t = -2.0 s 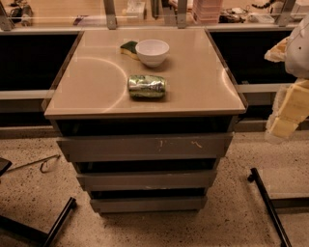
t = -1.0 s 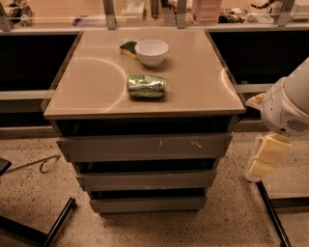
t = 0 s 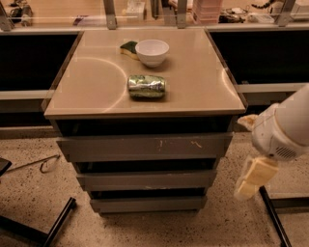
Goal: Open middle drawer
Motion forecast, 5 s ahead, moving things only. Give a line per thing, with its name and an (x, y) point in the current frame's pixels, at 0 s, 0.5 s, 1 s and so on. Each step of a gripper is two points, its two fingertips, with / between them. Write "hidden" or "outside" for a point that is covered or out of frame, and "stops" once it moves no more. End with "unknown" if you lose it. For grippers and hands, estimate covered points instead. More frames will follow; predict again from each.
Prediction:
robot gripper: (238, 121)/(240, 197) (228, 138)/(228, 214) (217, 156)/(216, 230) (209, 168)/(207, 241) (207, 169)/(204, 241) (194, 167)/(191, 236) (185, 165)/(183, 231) (179, 164)/(172, 225) (175, 167)/(166, 225) (171, 169)/(161, 225) (168, 170)/(157, 224)

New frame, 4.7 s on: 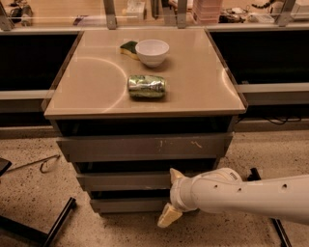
robot gripper: (171, 169)/(161, 225) (167, 170)/(156, 223) (165, 170)/(153, 221) (167, 167)/(153, 215) (169, 166)/(154, 212) (169, 166)/(154, 211) (169, 165)/(154, 210) (168, 165)/(153, 211) (167, 165)/(152, 211) (166, 166)/(152, 212) (166, 168)/(152, 215)

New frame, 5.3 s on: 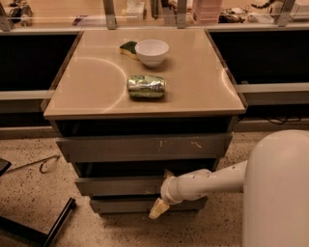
grey drawer: (146, 170) (146, 171) (146, 174) (146, 177) (146, 181) (146, 185) (146, 190) (146, 191) (145, 193) (146, 199) (146, 204)
robot gripper: (166, 170)/(152, 217) (165, 171)/(152, 219) (164, 175)/(152, 224) (164, 179)/(151, 229) (163, 183)/(151, 234) (164, 189)/(151, 239) (165, 198)/(154, 245) (165, 199)/(154, 245) (166, 203)/(155, 245) (165, 212)/(155, 245) (164, 220)/(154, 245)

